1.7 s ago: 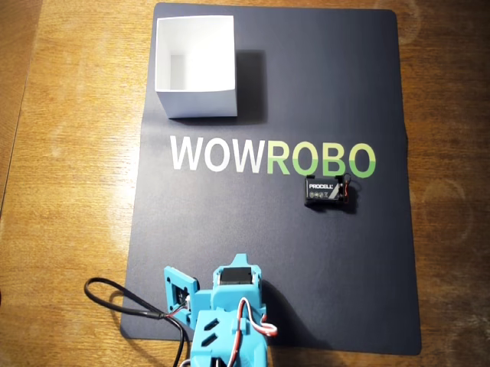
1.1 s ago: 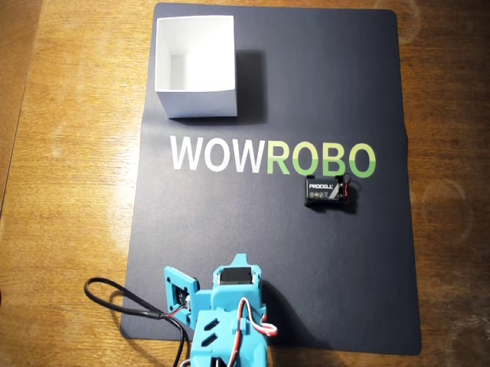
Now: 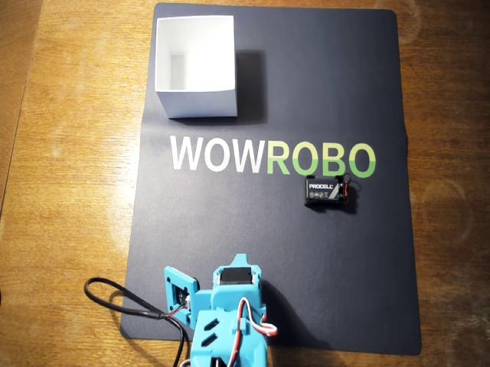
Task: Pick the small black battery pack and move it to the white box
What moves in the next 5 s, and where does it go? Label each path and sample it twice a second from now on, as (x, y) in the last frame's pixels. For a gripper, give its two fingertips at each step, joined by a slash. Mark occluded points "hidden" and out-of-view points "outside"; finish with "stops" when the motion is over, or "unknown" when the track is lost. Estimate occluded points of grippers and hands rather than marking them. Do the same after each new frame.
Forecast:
blue robot gripper: (241, 255)/(240, 264) (241, 255)/(240, 264) (241, 255)/(240, 264) (241, 254)/(240, 263) (241, 249)/(240, 258) (240, 244)/(240, 254) (244, 214)/(243, 224) (248, 183)/(247, 193) (295, 182)/(295, 192) (321, 189)/(322, 203) (321, 176)/(322, 209)

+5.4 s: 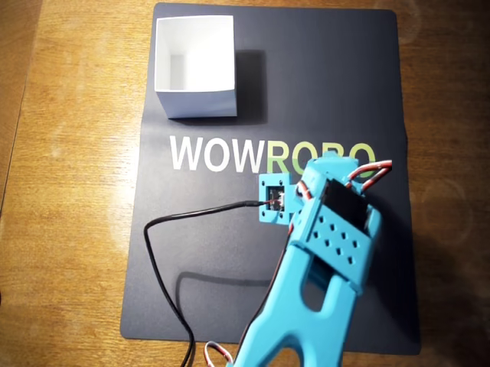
blue robot gripper: (330, 152)/(328, 206) (329, 157)/(327, 209) (328, 161)/(327, 211) (327, 163)/(326, 209) (325, 162)/(325, 205) (324, 171)/(325, 205) (323, 178)/(325, 204) (320, 175)/(322, 201) (314, 171)/(317, 197) (306, 158)/(311, 184) (282, 101)/(292, 128)

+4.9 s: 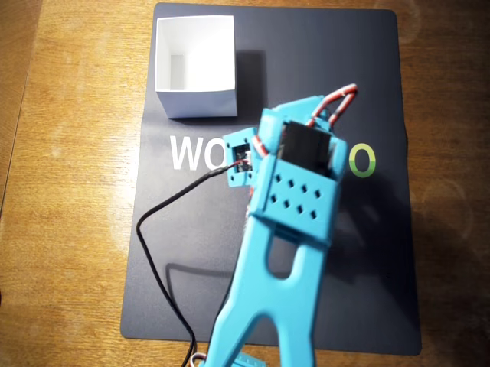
small black battery pack: hidden (262, 37) (219, 21) (199, 20) (202, 45) (205, 62) hidden hidden hidden hidden (204, 73)
blue robot gripper: (291, 122)/(299, 148) (245, 15)/(263, 46) (204, 5)/(225, 31) (185, 6)/(206, 29) (189, 32)/(209, 53) (190, 47)/(213, 69) (200, 34)/(223, 56) (220, 13)/(238, 33) (235, 26)/(248, 49) (245, 92)/(250, 123) (254, 158)/(252, 197)

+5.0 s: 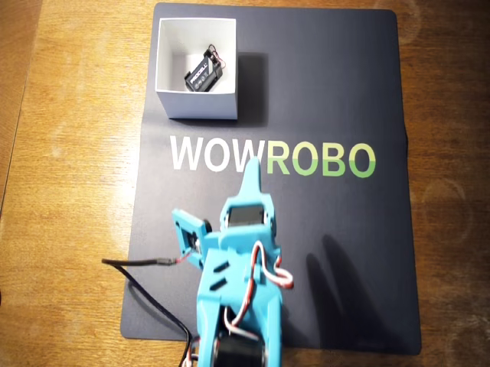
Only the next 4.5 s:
blue robot gripper: (254, 158)/(252, 197) (248, 197)/(247, 221) (243, 230)/(243, 241) (243, 238)/(243, 249) stops

